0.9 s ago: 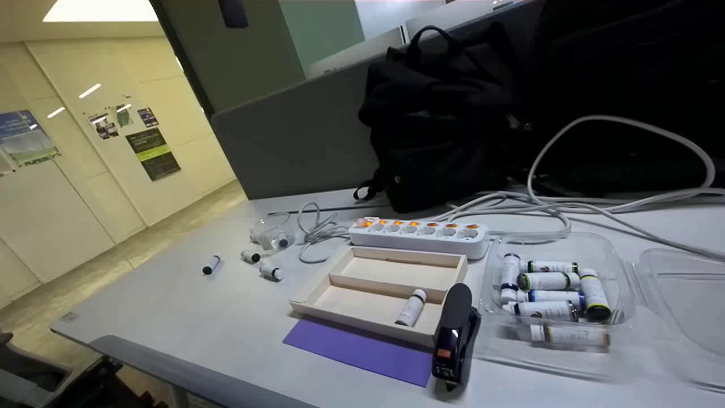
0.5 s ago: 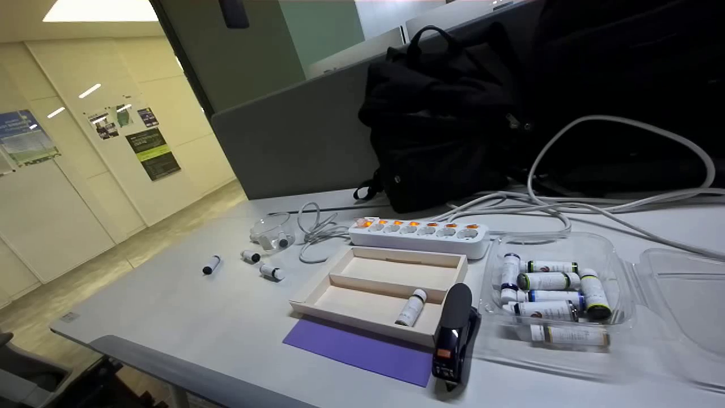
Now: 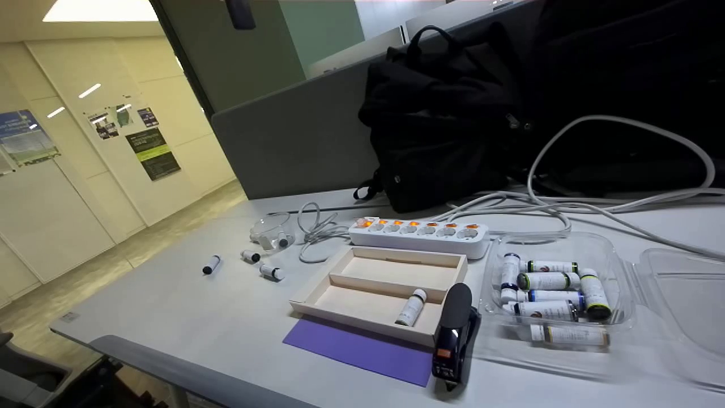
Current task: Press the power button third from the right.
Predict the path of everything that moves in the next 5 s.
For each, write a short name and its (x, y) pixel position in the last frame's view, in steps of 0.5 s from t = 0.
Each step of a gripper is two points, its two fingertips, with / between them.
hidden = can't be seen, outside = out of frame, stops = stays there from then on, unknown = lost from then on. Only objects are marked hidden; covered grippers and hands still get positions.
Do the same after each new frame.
black robot gripper: (246, 28)/(312, 0) (315, 69)/(372, 48) (352, 108)/(407, 89) (355, 109)/(410, 89) (386, 160)/(403, 154) (396, 180)/(401, 179) (411, 196)/(416, 195) (421, 207)/(426, 206) (428, 214)/(432, 213) (431, 223)/(436, 222) (432, 225)/(437, 224)

